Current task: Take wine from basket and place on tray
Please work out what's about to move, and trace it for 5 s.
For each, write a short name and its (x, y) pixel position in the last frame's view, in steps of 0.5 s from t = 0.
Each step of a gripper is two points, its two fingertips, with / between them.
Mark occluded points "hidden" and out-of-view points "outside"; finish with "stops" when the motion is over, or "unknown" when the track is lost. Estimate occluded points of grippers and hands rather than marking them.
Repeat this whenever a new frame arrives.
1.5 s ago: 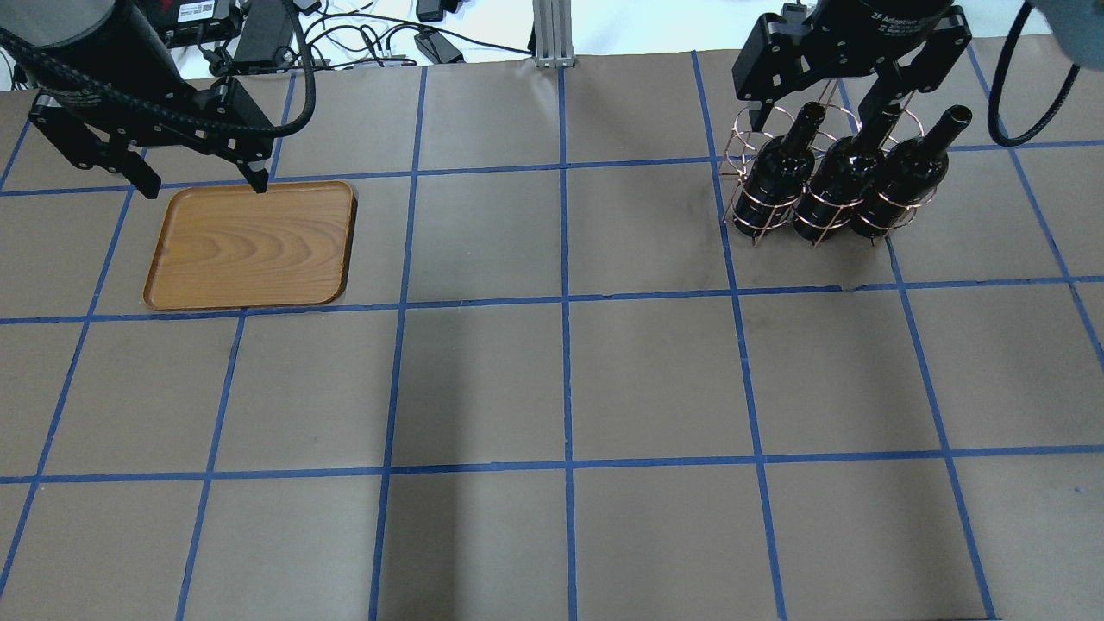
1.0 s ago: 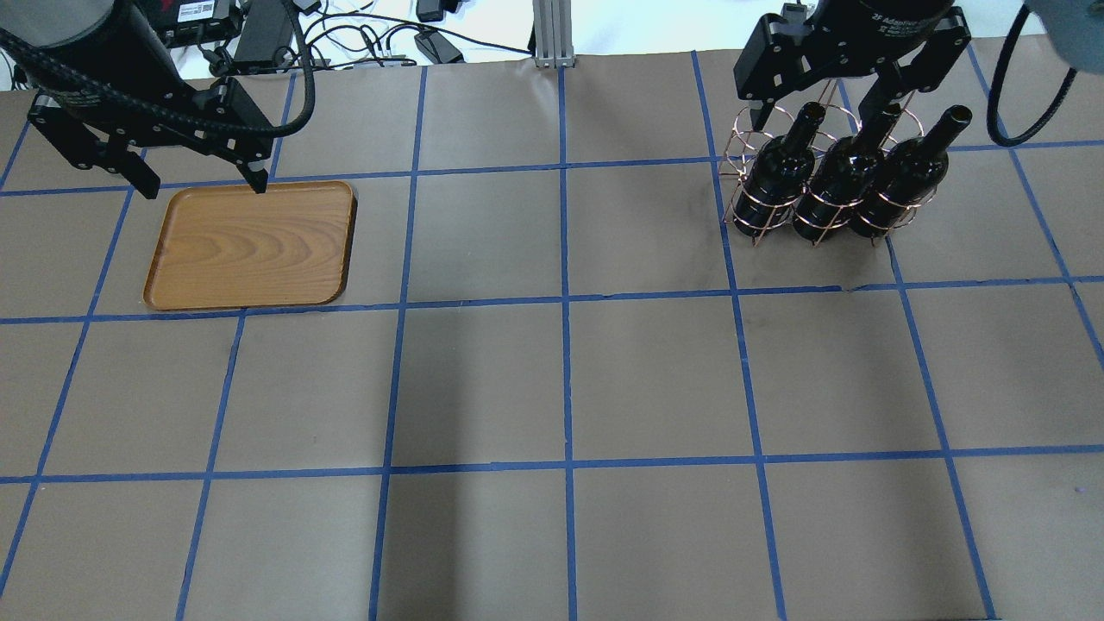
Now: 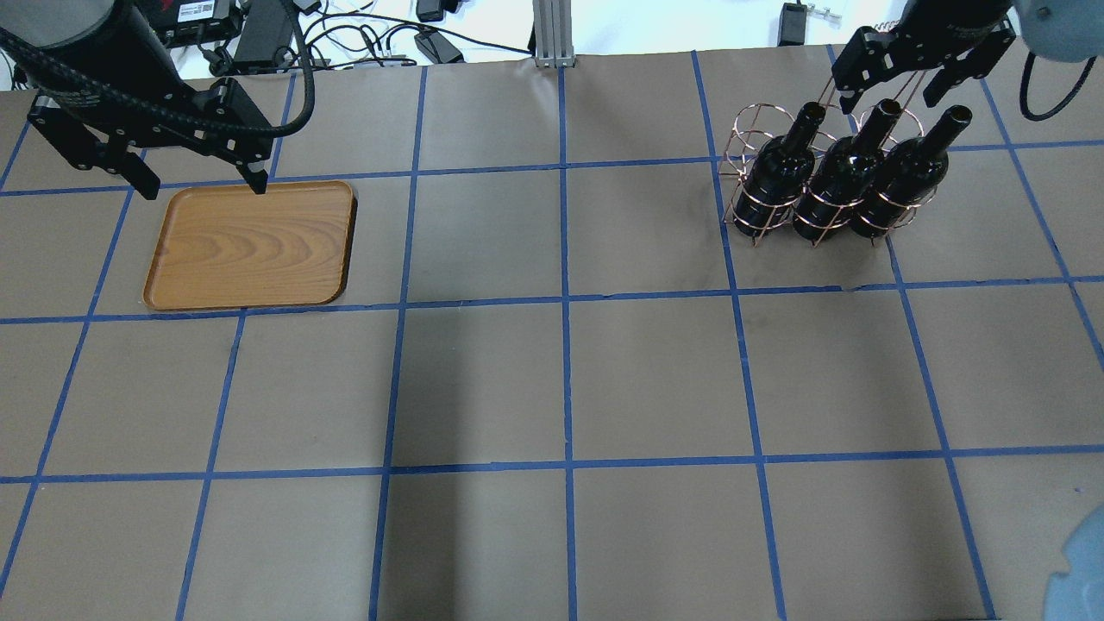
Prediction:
dark wine bottle: (845, 174) (845, 174) (845, 174) (845, 174) (850, 169) (867, 135) (881, 163) (699, 215) (544, 273) (492, 300) (493, 304)
robot's left gripper: (158, 191)/(259, 185) (158, 191)/(259, 185) (157, 191)/(258, 185) (161, 191)/(261, 185) (161, 190)/(261, 183) (160, 190)/(260, 184) (159, 191)/(260, 185) (152, 192)/(252, 185) (126, 194)/(228, 185) (102, 203)/(205, 191) (101, 206)/(204, 194)
robot's right gripper: (860, 99)/(941, 92) (853, 107)/(929, 101) (854, 122)/(910, 118) (867, 124)/(900, 122) (885, 117)/(912, 115) (914, 63)/(945, 63) (943, 77)/(983, 80) (705, 150)/(742, 155) (509, 223)/(539, 229) (482, 256)/(509, 261) (484, 260)/(510, 265)

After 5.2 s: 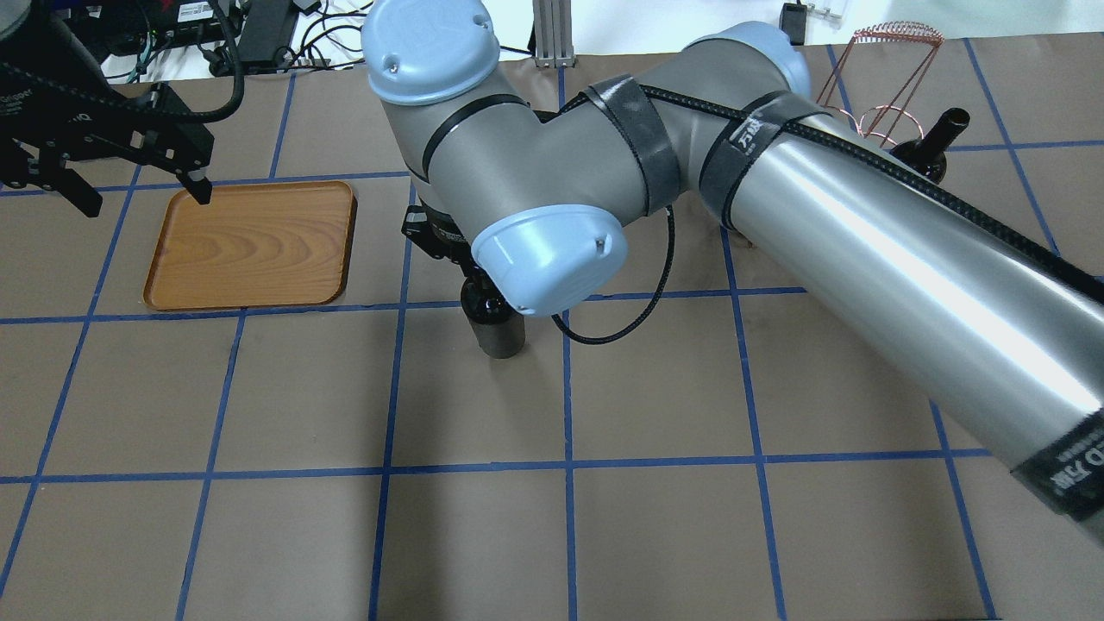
dark wine bottle: (493, 305) (493, 309) (493, 310) (493, 310) (493, 310) (493, 310) (493, 310) (493, 310) (493, 310) (493, 310) (452, 265)
robot's left gripper: (100, 208)/(204, 196) (101, 210)/(204, 198) (111, 208)/(213, 197) (173, 199)/(271, 189) (314, 196)/(406, 182) (413, 240)/(497, 231) (433, 271)/(509, 263) (451, 277)/(506, 272) (465, 268)/(503, 264) (469, 269)/(495, 266) (444, 237)/(470, 235)
robot's right gripper: (484, 262)/(511, 267) (484, 264)/(513, 270) (461, 250)/(536, 264) (580, 164)/(670, 172) (776, 129)/(885, 120) (811, 121)/(922, 111) (809, 134)/(915, 124) (810, 148)/(915, 138) stops

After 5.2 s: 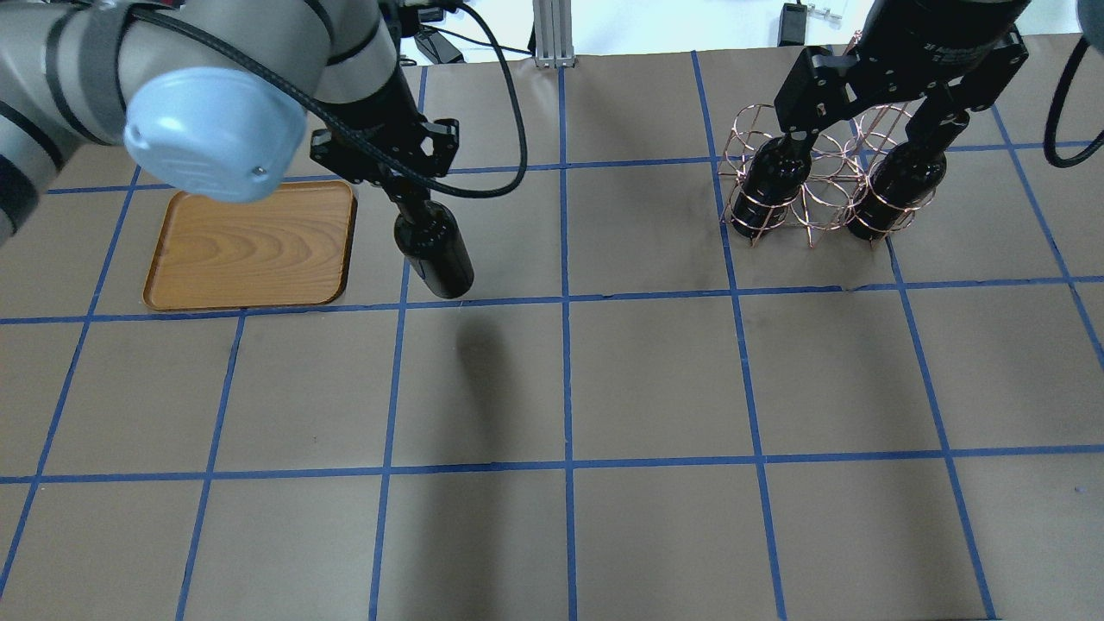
dark wine bottle: (430, 240) (288, 219) (221, 201) (211, 194) (209, 195) (209, 199) stops
robot's left gripper: (399, 195)/(426, 193) (227, 147)/(254, 147) (145, 151)/(170, 150) (148, 141)/(171, 140) (147, 144)/(169, 144) (141, 155)/(164, 156) (138, 165)/(172, 164) (75, 135)/(149, 135) (33, 132)/(124, 136) (121, 197)/(212, 193) (186, 182)/(281, 185)
robot's right gripper: (803, 148)/(911, 137) (791, 150)/(896, 141) (790, 143)/(894, 134) (788, 149)/(891, 141) stops

